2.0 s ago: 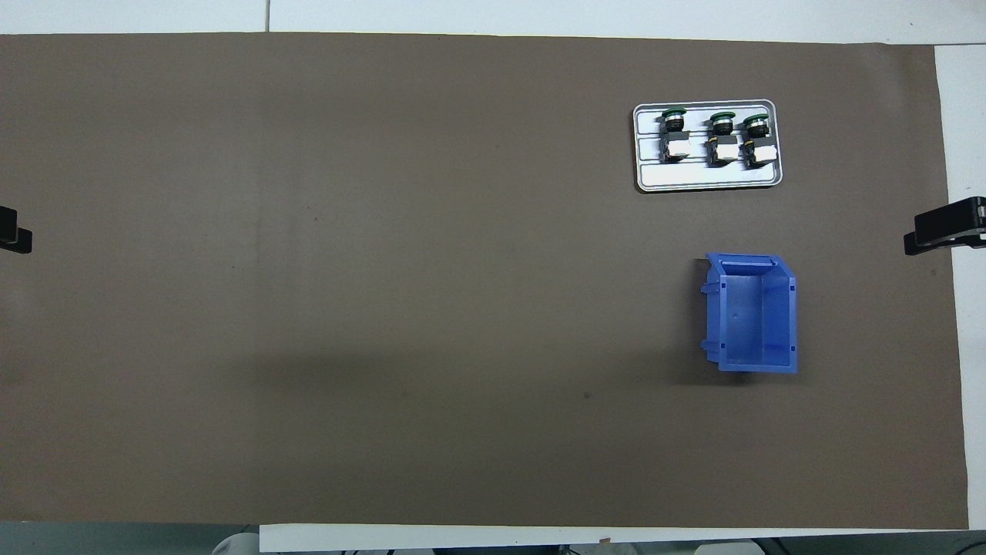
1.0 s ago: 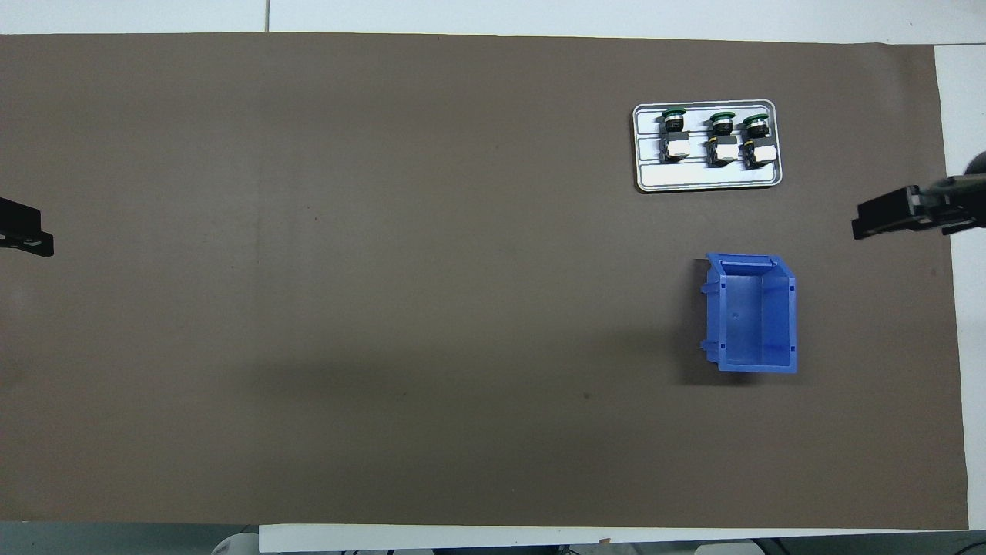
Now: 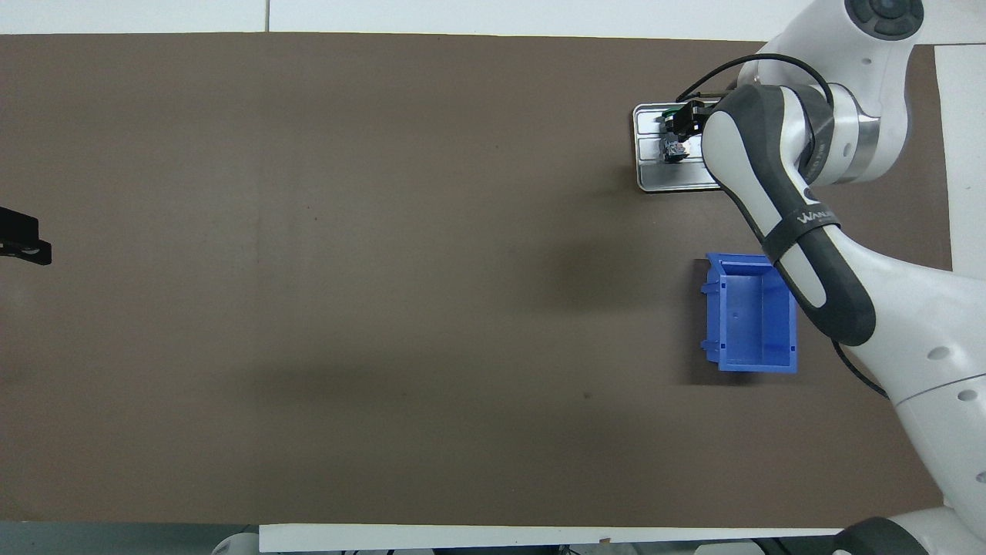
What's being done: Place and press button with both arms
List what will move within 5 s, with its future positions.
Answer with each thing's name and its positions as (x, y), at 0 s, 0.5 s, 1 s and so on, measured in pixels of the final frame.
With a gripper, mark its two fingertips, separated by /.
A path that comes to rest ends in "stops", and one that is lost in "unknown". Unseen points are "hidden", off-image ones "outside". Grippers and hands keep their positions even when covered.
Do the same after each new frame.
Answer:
robot's right gripper: (735, 136)/(682, 137) (703, 134)/(657, 136) (702, 134)/(658, 136) (687, 135)/(664, 136) (691, 129)/(667, 132) (671, 172)/(644, 166) (576, 247)/(553, 231) (502, 276)/(491, 252) (480, 292)/(478, 268) (483, 293)/(482, 270) (487, 302)/(485, 256)

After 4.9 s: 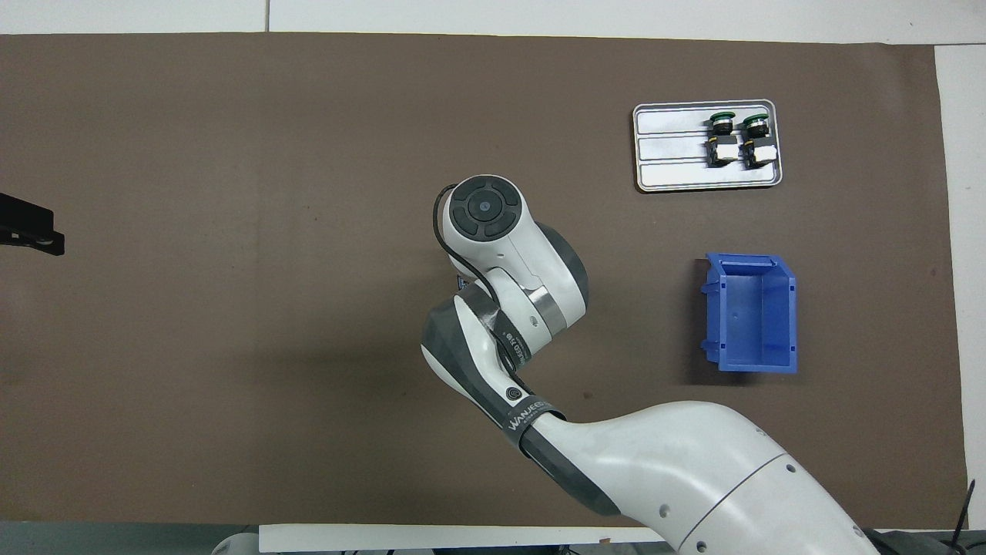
robot's left gripper: (50, 244)/outside (53, 241)/outside (81, 236)/outside (140, 267)/(69, 322) (252, 254)/(215, 320) (377, 249)/(363, 310) (431, 247)/(429, 306) (463, 248)/(464, 303) (472, 246)/(476, 299) (485, 254)/(489, 306) (488, 266)/(490, 291)
robot's right gripper: (486, 300)/(484, 259) (564, 251)/(551, 193) (758, 227)/(711, 171) (959, 255)/(877, 219) (960, 252)/(872, 245) (959, 241)/(874, 246) (968, 244)/(883, 247) stops

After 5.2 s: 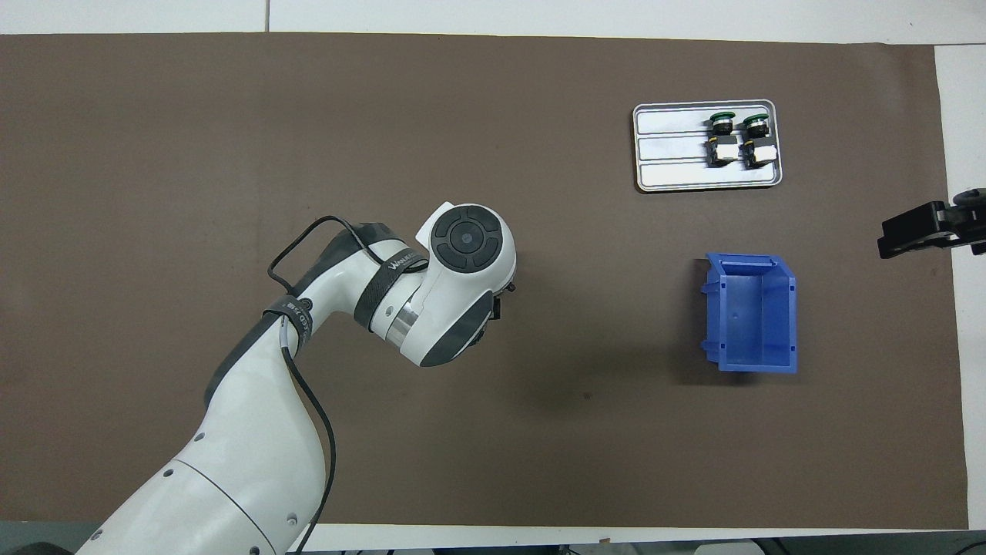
green push button: hidden hidden (436, 242) (439, 238) (443, 242) (422, 255) (417, 259) (423, 259) (430, 264) stops
robot's left gripper: (488, 268)/(490, 288) (484, 259)/(486, 278) (437, 230)/(439, 250) (438, 227)/(442, 246) (452, 235)/(452, 255) (419, 243)/(416, 264) (418, 244)/(417, 265) (422, 249)/(421, 269) (431, 250)/(432, 271) (434, 256)/(435, 276) (438, 254)/(439, 274)

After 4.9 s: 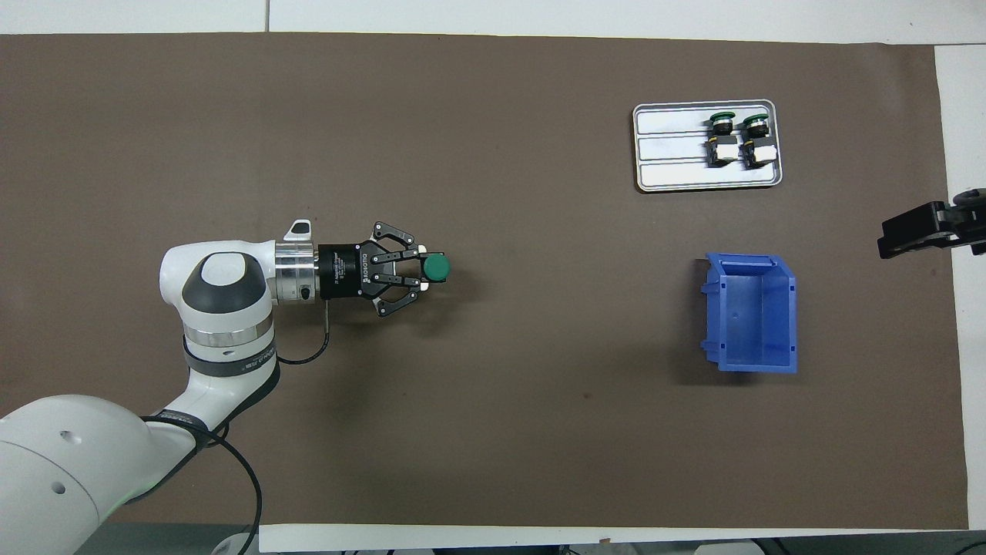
robot's left gripper: (438, 254)/(439, 274) (439, 253)/(441, 272) (441, 250)/(444, 270) (442, 252)/(444, 272) (442, 253)/(445, 272) (443, 253)/(445, 272) (442, 252)/(444, 272) (441, 251)/(444, 272) (430, 234)/(437, 288) (428, 227)/(435, 284) (411, 231)/(413, 290)

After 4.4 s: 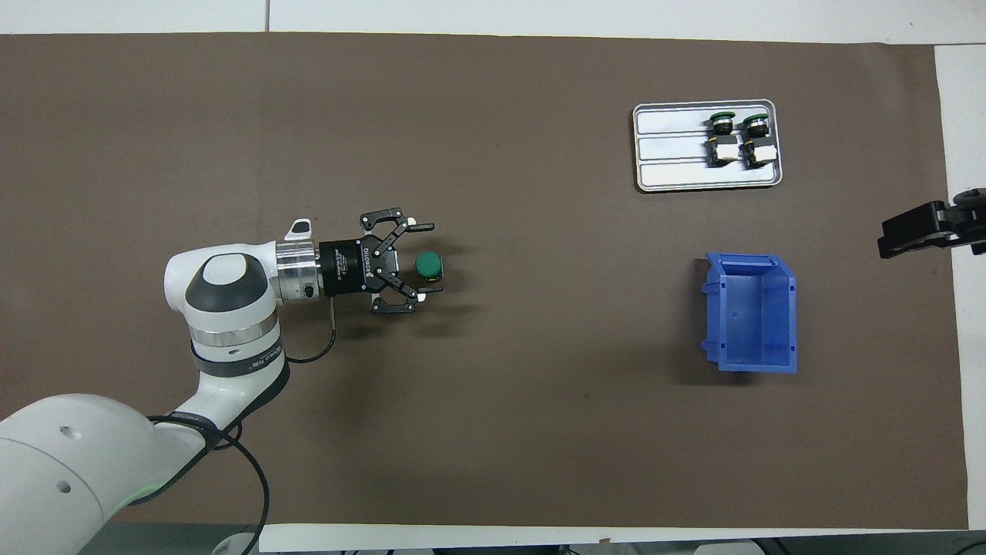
robot's left gripper: (428, 226)/(436, 283) (416, 230)/(419, 289) (375, 224)/(370, 285) (345, 218)/(325, 275) (329, 209)/(291, 256) (346, 226)/(290, 251) (374, 248)/(348, 255) (411, 257)/(408, 258) (421, 252)/(419, 253) stops

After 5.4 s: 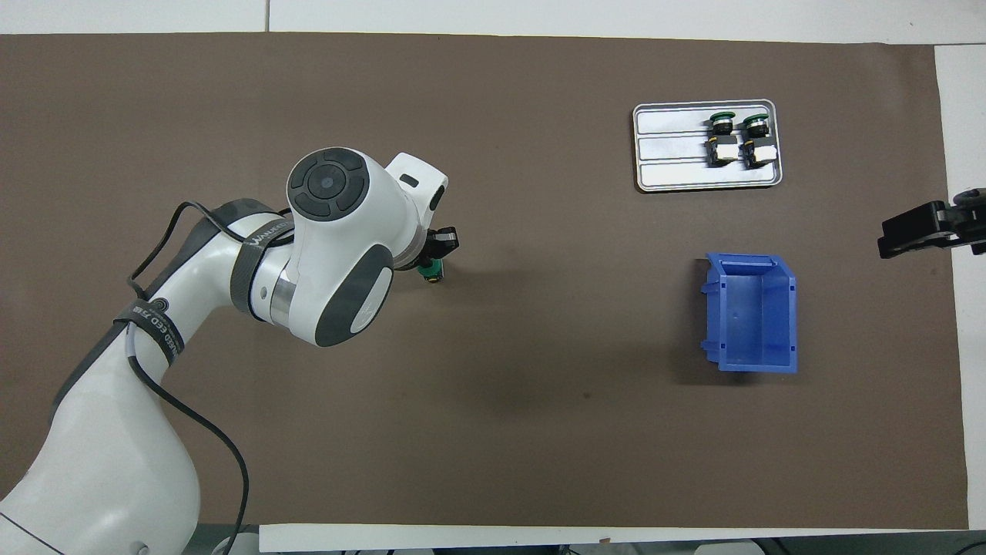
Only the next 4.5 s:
robot's left gripper: (425, 257)/(422, 258) (393, 230)/(370, 239) (353, 210)/(295, 234) (238, 214)/(171, 228) (128, 232)/(49, 248) (109, 232)/(27, 248) (77, 233)/outside (77, 233)/outside (77, 226)/outside (84, 224)/(0, 239)
robot's right gripper: (974, 244)/(887, 248) (974, 244)/(887, 248) (974, 244)/(887, 248) (963, 251)/(877, 256) (692, 219)/(613, 217) (465, 238)/(400, 235) (458, 252)/(402, 251) (458, 272)/(404, 274) (452, 270)/(414, 273) (451, 265)/(431, 267)

